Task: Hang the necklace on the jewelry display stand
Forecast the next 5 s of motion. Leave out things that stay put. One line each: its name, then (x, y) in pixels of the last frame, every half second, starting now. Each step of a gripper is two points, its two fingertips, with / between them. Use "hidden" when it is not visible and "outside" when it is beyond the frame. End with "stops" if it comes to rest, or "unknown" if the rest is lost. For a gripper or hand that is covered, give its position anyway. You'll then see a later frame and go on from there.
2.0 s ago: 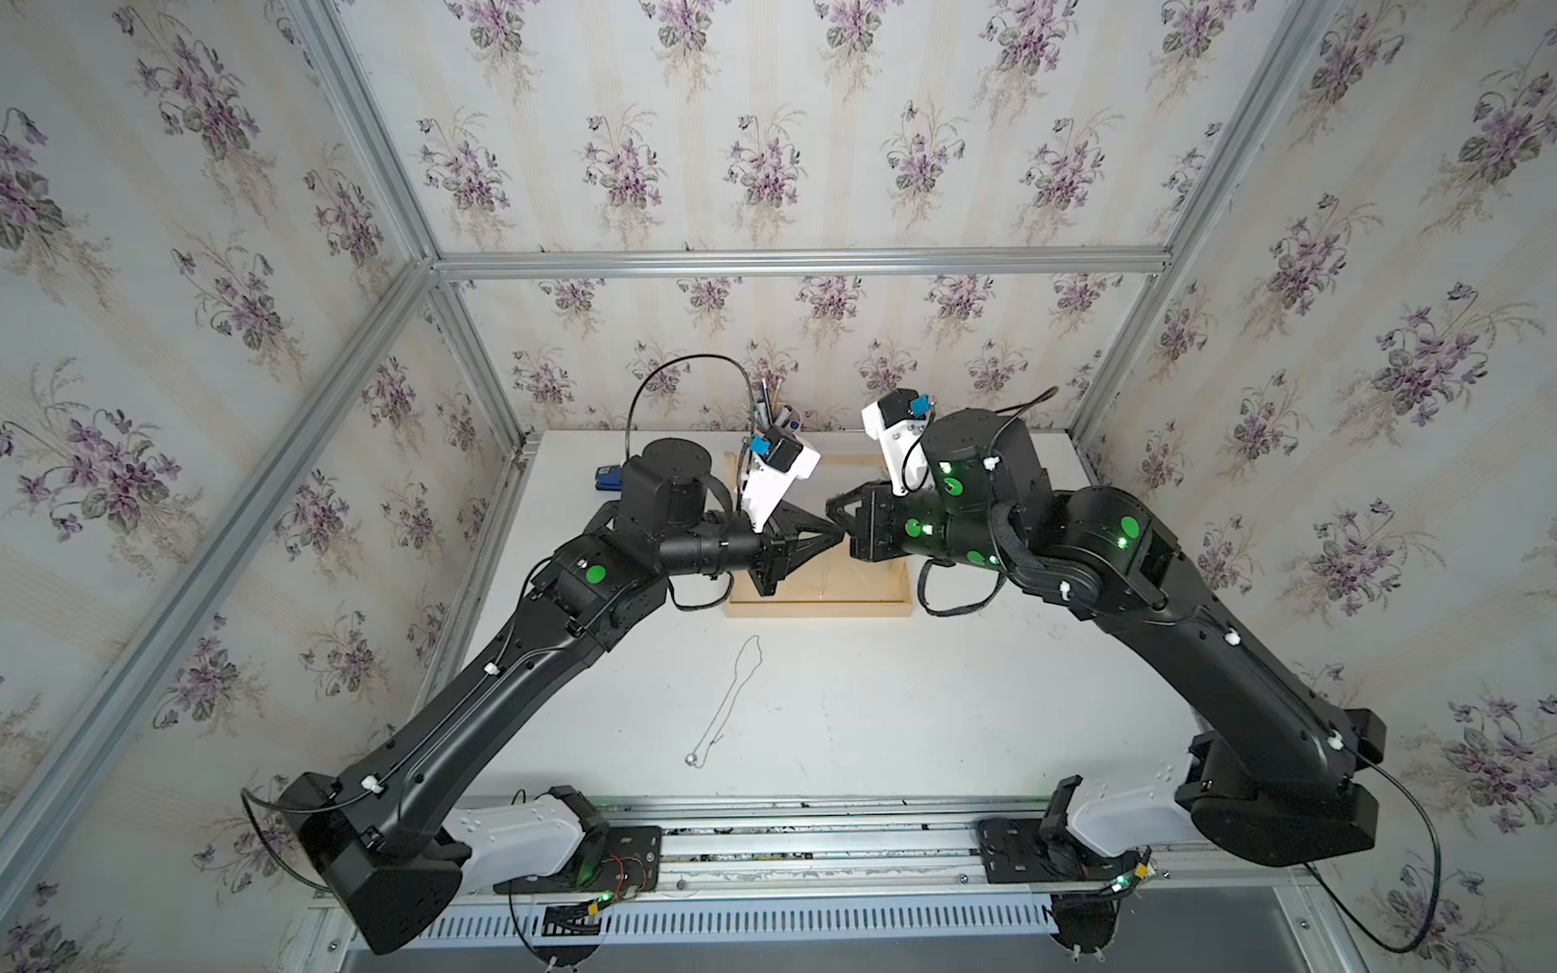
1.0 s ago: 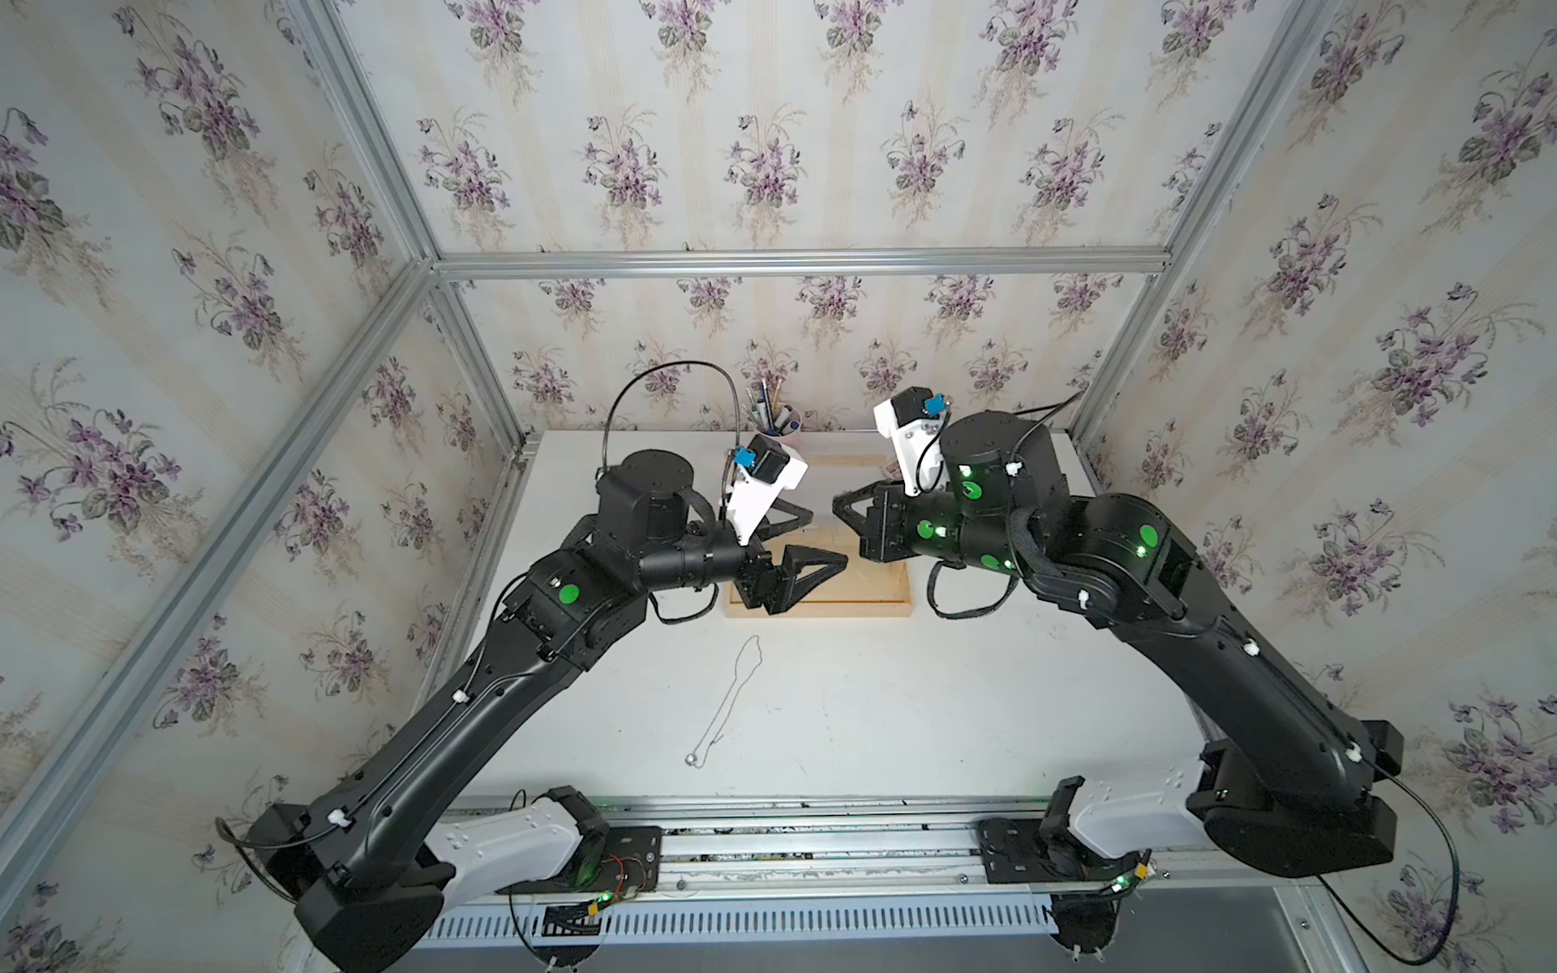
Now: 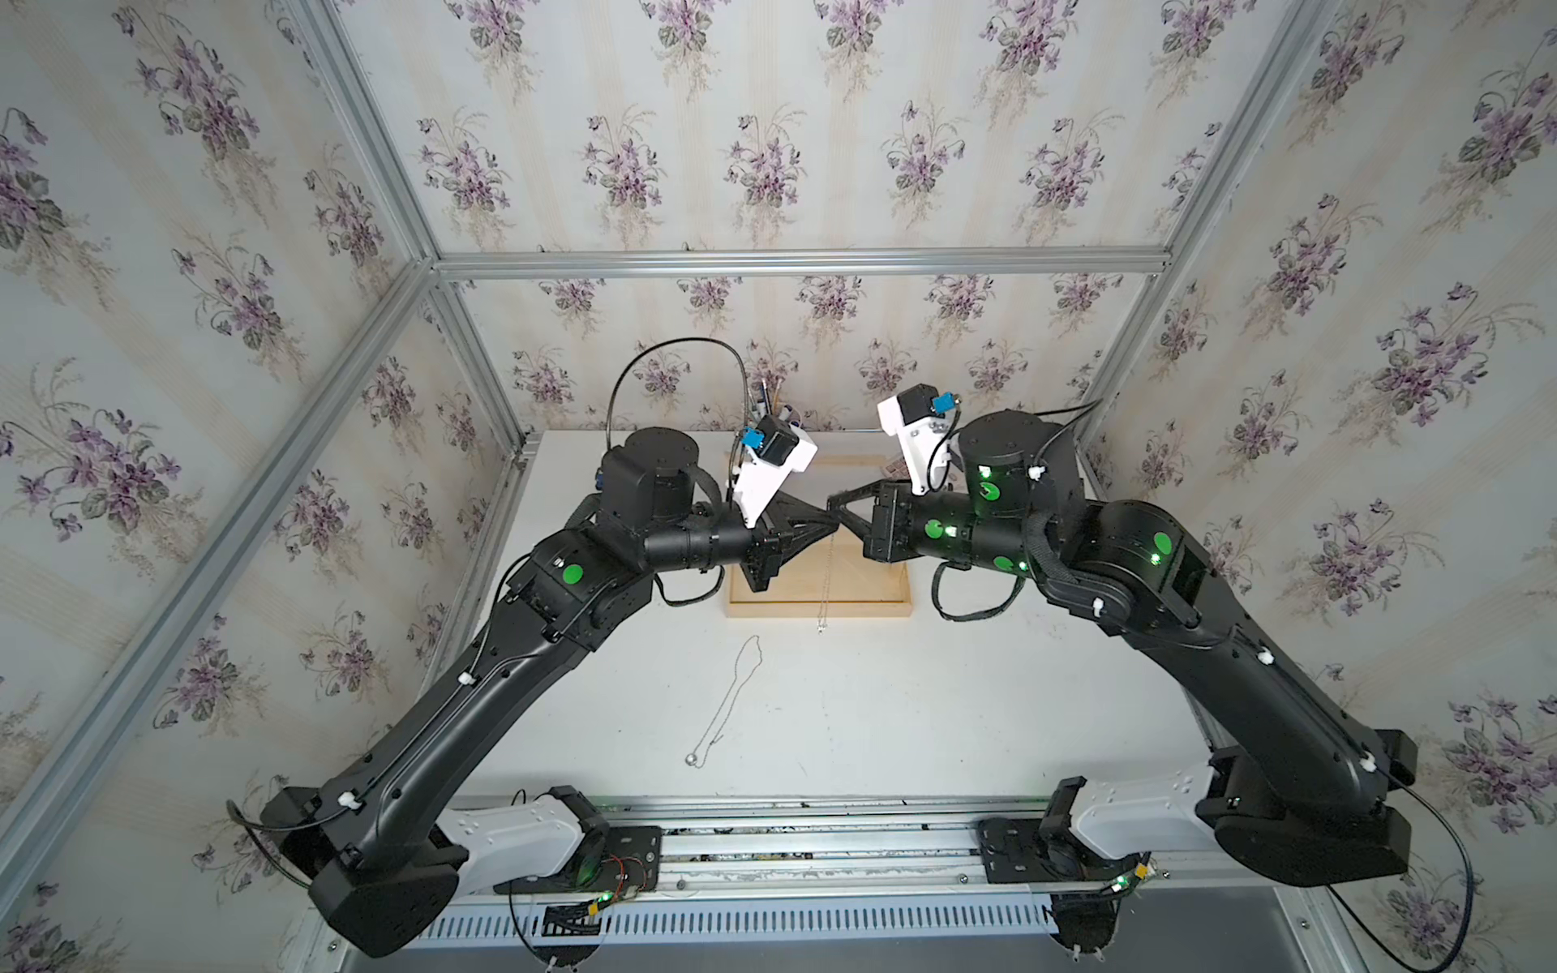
robot's right gripper: (829, 506)/(830, 506) (831, 509)/(832, 509) (827, 509)/(844, 507) (863, 541)/(878, 534) (859, 544)/(871, 530) (829, 544)/(840, 528) (823, 538)/(833, 522) (821, 526)/(830, 512) (826, 522)/(832, 513) (828, 519)/(834, 510) (836, 514)/(843, 506)

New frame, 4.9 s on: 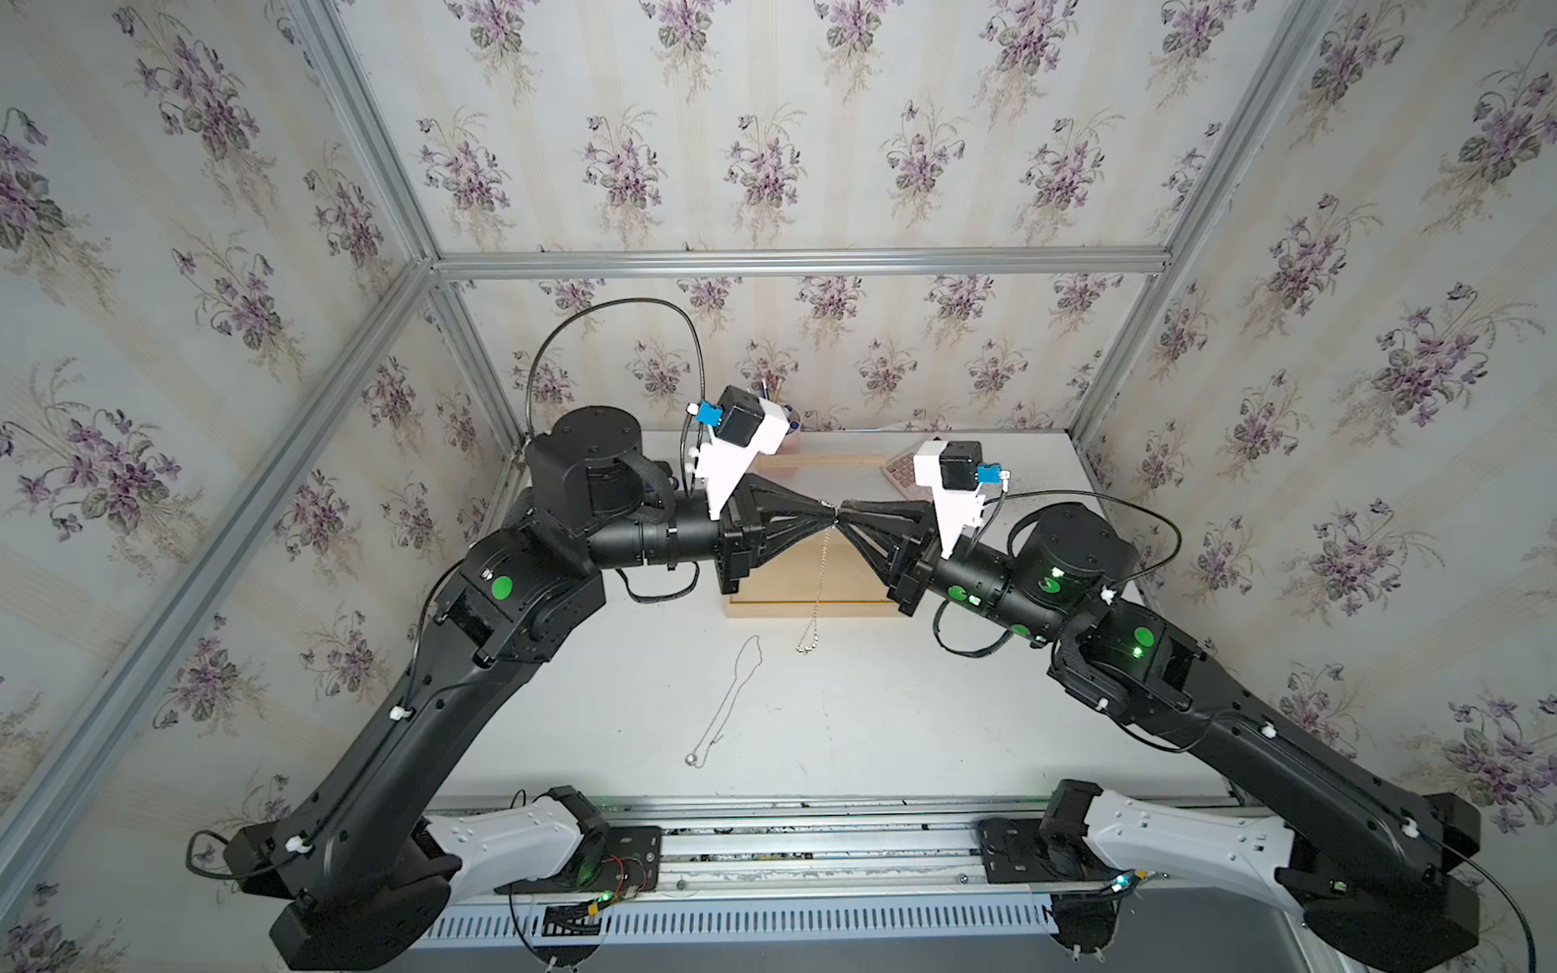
robot's right gripper: (835, 516)/(842, 508) (831, 525)/(841, 511) (831, 557)/(843, 529) (835, 551)/(849, 524) (825, 550)/(836, 520) (819, 545)/(829, 518) (820, 542)/(825, 529) (821, 558)/(835, 528) (820, 566)/(833, 537) (815, 571)/(828, 542) (803, 557)/(817, 527)

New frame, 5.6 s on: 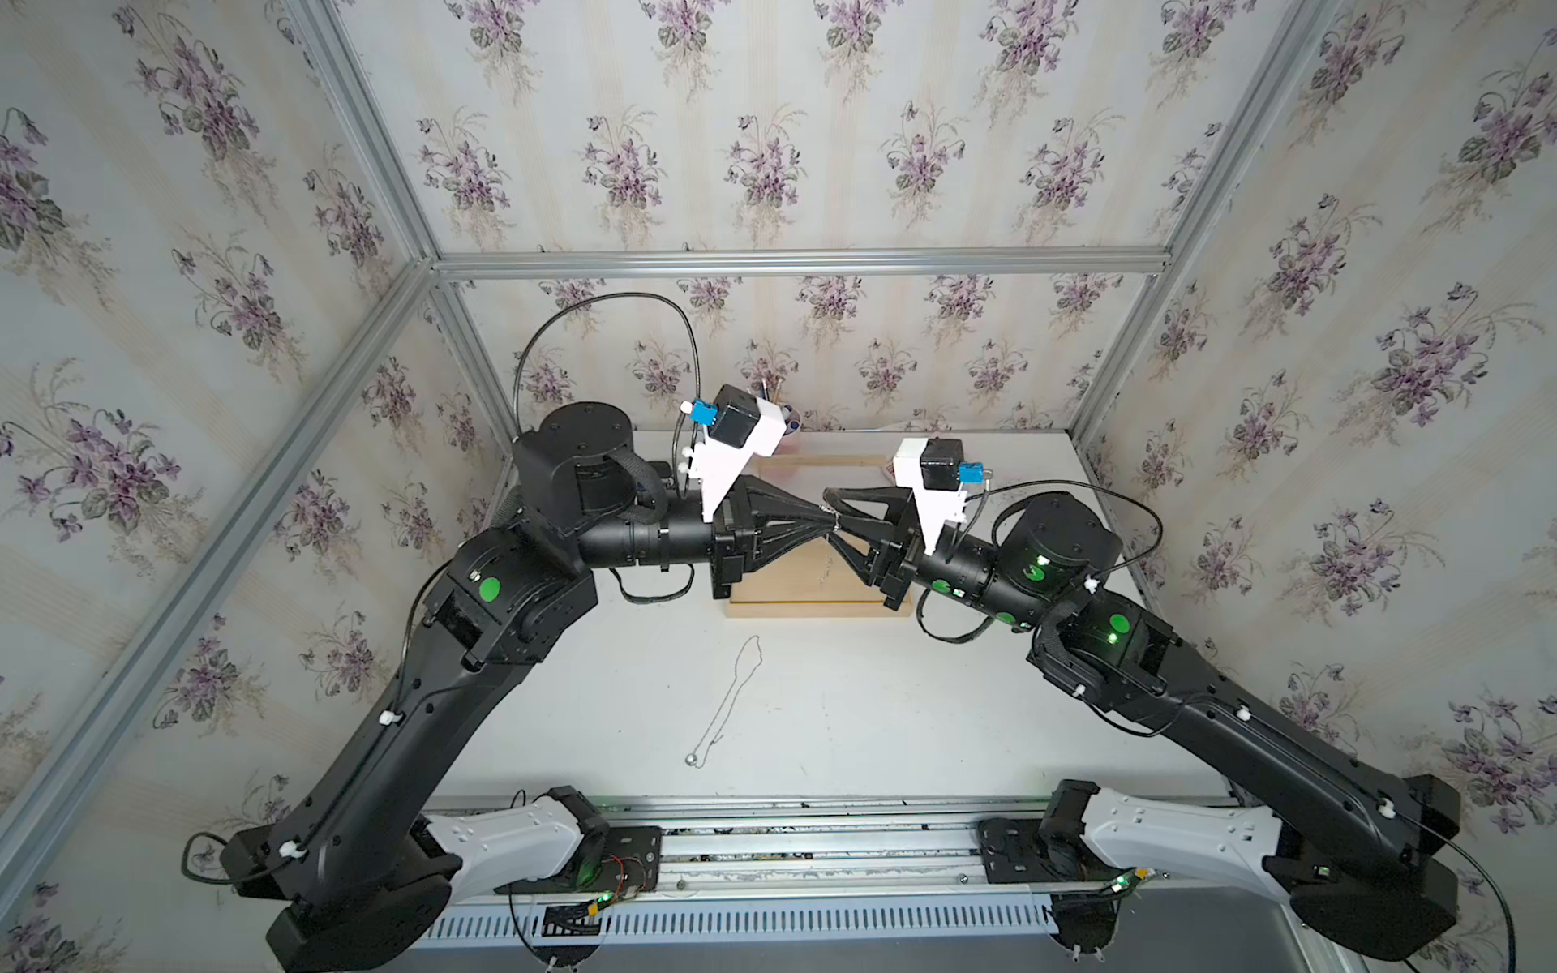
thin gold chain necklace: (825, 567) (817, 567) (811, 558) (823, 557) (830, 552) (825, 540) (844, 542) (863, 549) (862, 557) (848, 554) (841, 553)
robot's left gripper: (832, 518)/(833, 519) (826, 514)/(826, 515) (830, 498)/(830, 499) (832, 506)/(832, 507) (833, 512)/(836, 519) (813, 494)/(838, 557) (797, 493)/(829, 551) (784, 493)/(824, 564) (801, 498)/(820, 533) (825, 503)/(839, 550) (842, 518)/(847, 577)
robot's right gripper: (811, 516)/(824, 495) (806, 522)/(824, 490) (803, 540)/(819, 505) (800, 530)/(819, 495) (809, 489)/(810, 488) (812, 486)/(813, 484) (822, 484)/(823, 481) (835, 472)/(837, 469) (838, 472)/(840, 470) (828, 478)/(830, 475) (821, 486)/(822, 483)

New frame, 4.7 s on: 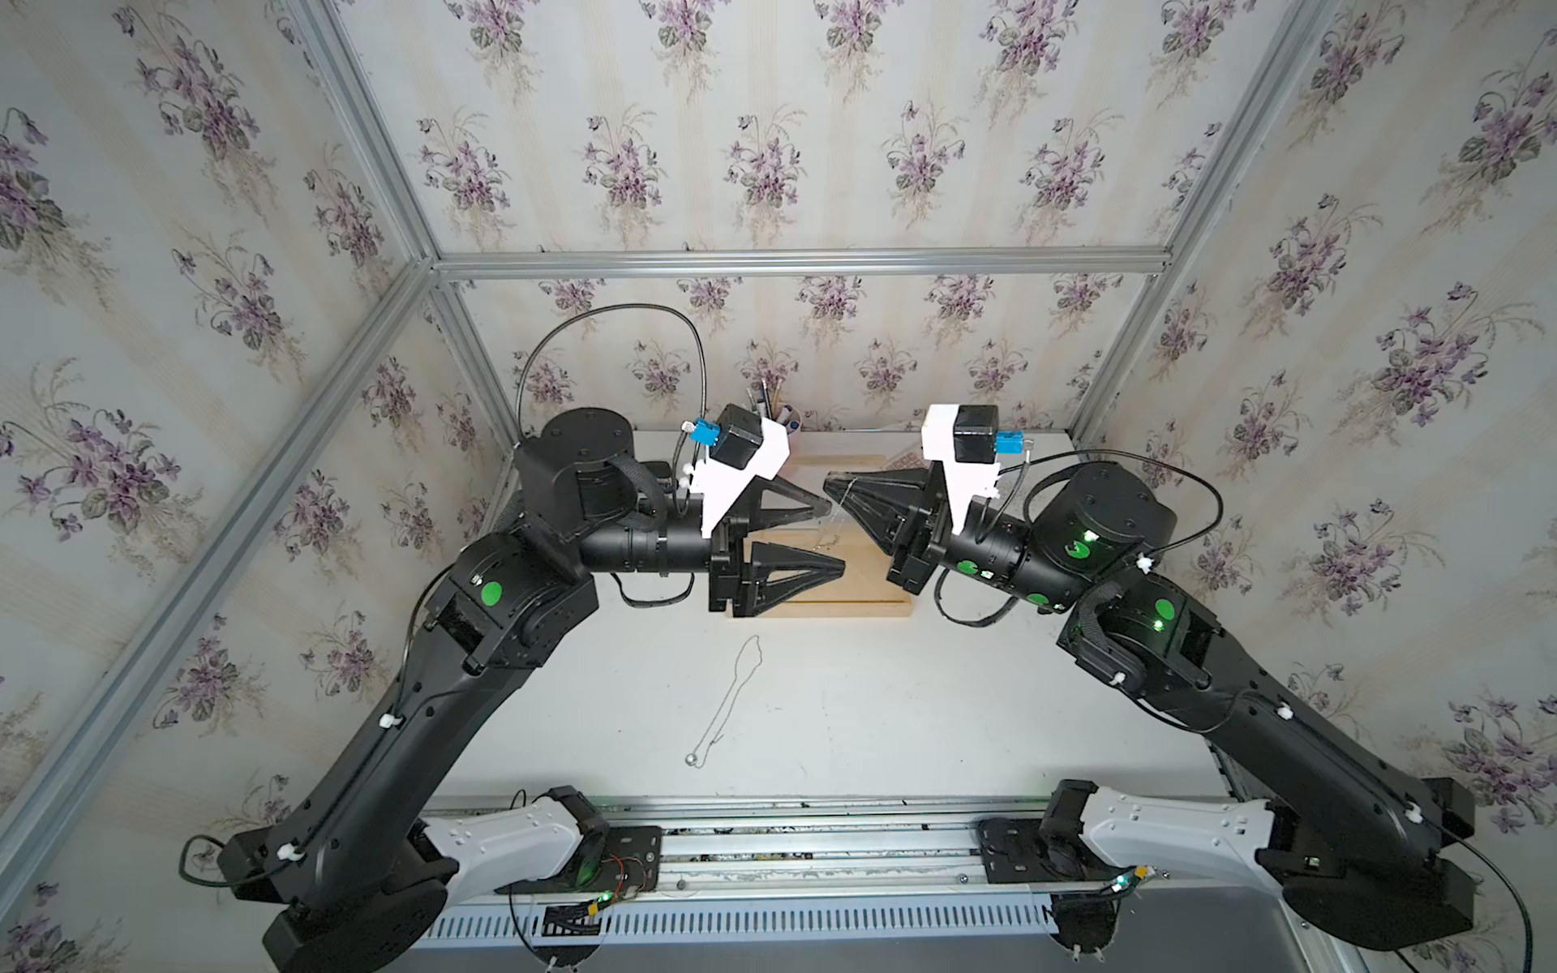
robot's left gripper: (830, 508)/(842, 566) (848, 522)/(851, 580) (852, 524)/(852, 583) (857, 522)/(860, 578) (858, 530)/(858, 586) (858, 530)/(856, 588) (849, 530)/(847, 593) (840, 535)/(840, 598) (853, 529)/(851, 590) (864, 529)/(859, 587) (870, 537)/(863, 593)

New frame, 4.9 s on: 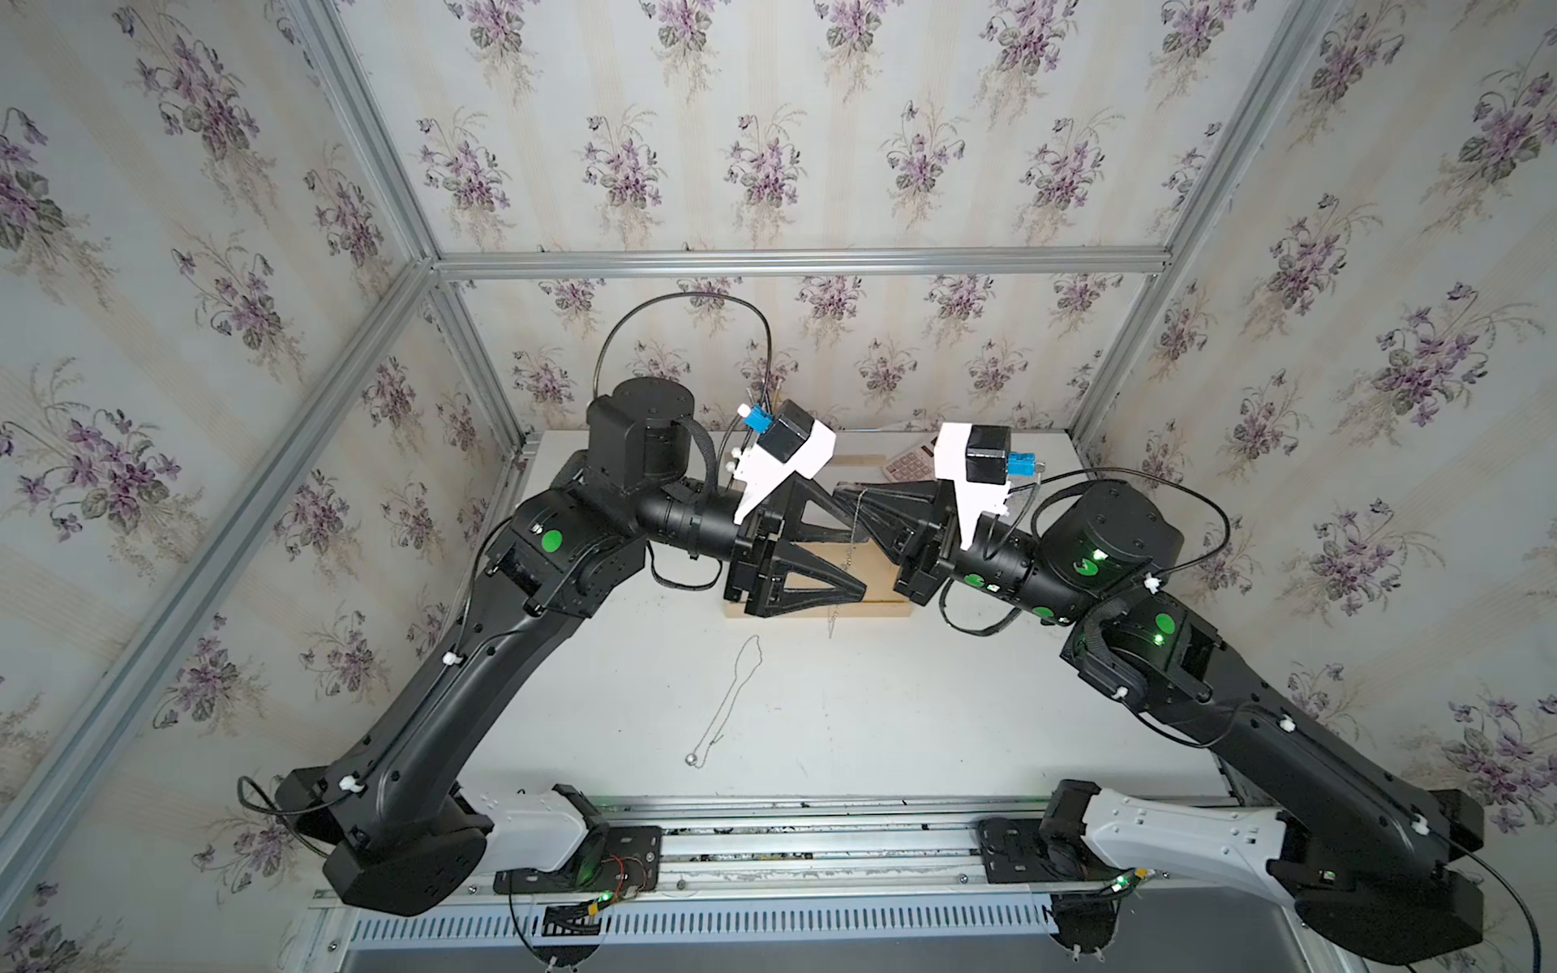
thin gold chain necklace: (847, 562) (847, 555) (849, 534) (847, 516) (861, 511) (879, 516) (890, 521) (904, 536) (905, 546) (899, 541) (891, 534)
robot's left gripper: (869, 535)/(862, 591) (872, 544)/(863, 598) (875, 545)/(866, 602) (875, 527)/(875, 582) (885, 520)/(886, 575) (884, 562)/(868, 621) (886, 550)/(870, 629) (883, 520)/(874, 610) (884, 497)/(879, 587) (896, 506)/(886, 584) (906, 519)/(895, 588)
robot's right gripper: (833, 494)/(835, 491) (829, 484)/(831, 481) (822, 458)/(823, 456) (828, 438)/(829, 436) (840, 432)/(841, 431) (861, 438)/(862, 437) (880, 436)/(881, 435) (880, 449)/(880, 447) (877, 459)/(878, 457) stops

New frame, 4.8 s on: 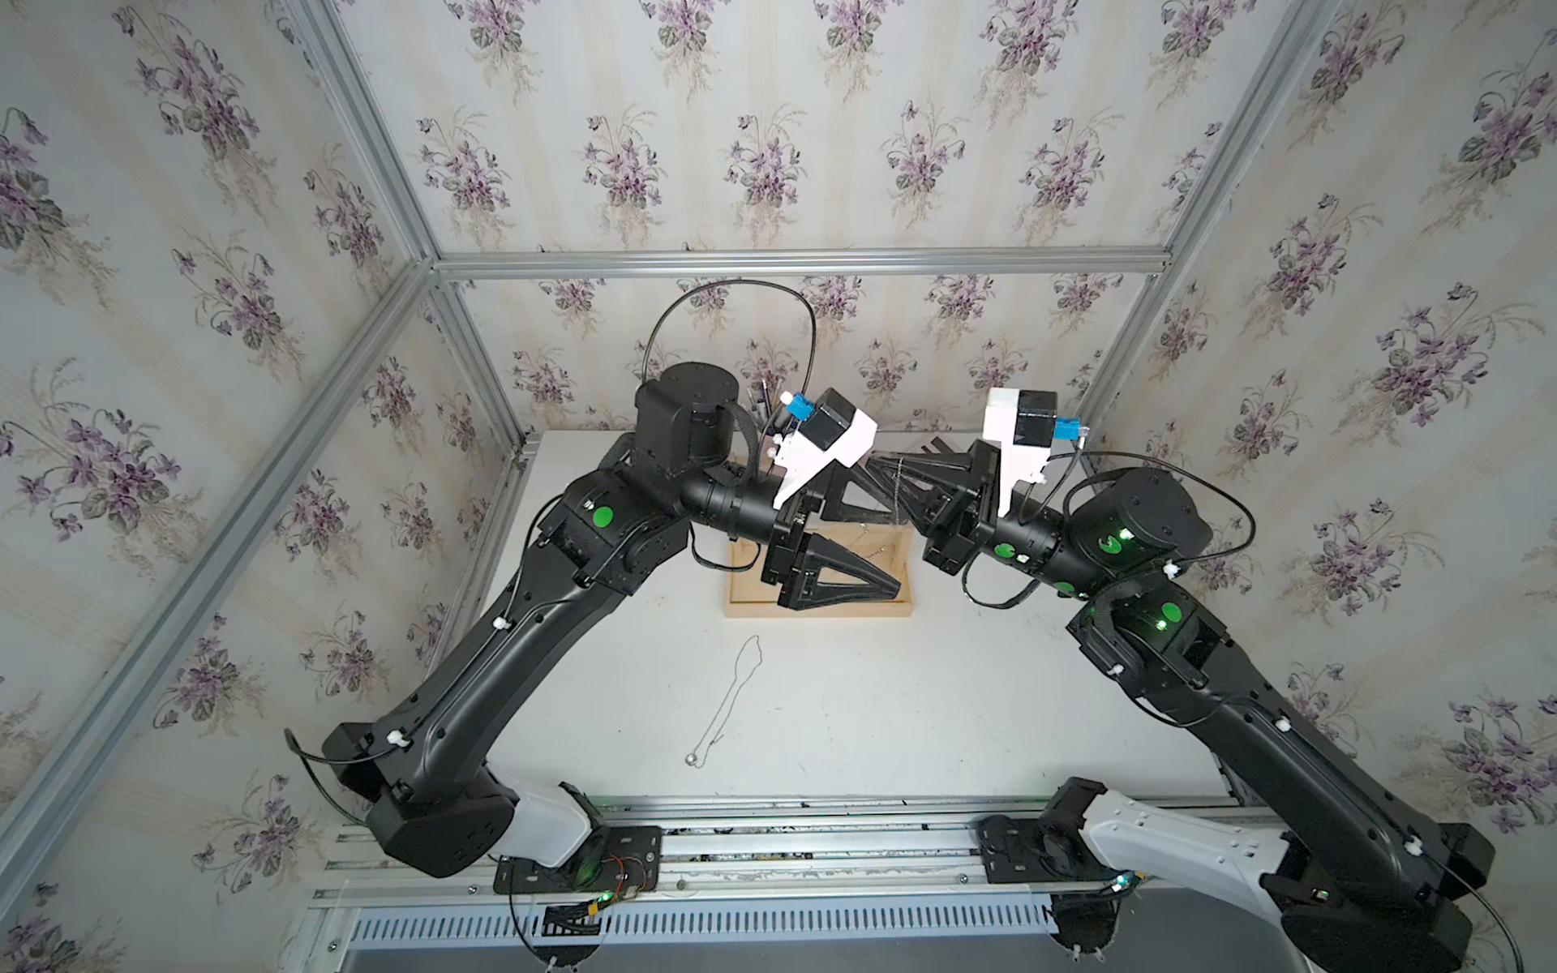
thin gold chain necklace: (893, 535) (888, 533) (893, 530) (889, 520) (892, 508) (893, 506) (893, 497) (893, 486) (893, 481) (887, 475) (874, 469)
robot's left gripper: (907, 517)/(895, 587) (901, 519)/(891, 591) (912, 537)/(897, 603) (909, 559)/(899, 604) (911, 570)/(905, 595) (908, 570)/(908, 570) (913, 501)/(913, 502) (920, 465)/(920, 466) (914, 462)/(914, 462) (906, 454)/(906, 454) (890, 443)/(891, 443)
robot's right gripper: (869, 460)/(870, 458) (873, 459)/(873, 458) (867, 458)/(868, 456) (857, 443)/(858, 441) (863, 422)/(865, 420) (864, 422)/(866, 421) (867, 427)/(869, 426) (887, 425)/(888, 424) (894, 428)/(895, 428) (889, 426)/(890, 426) (867, 411)/(868, 411)

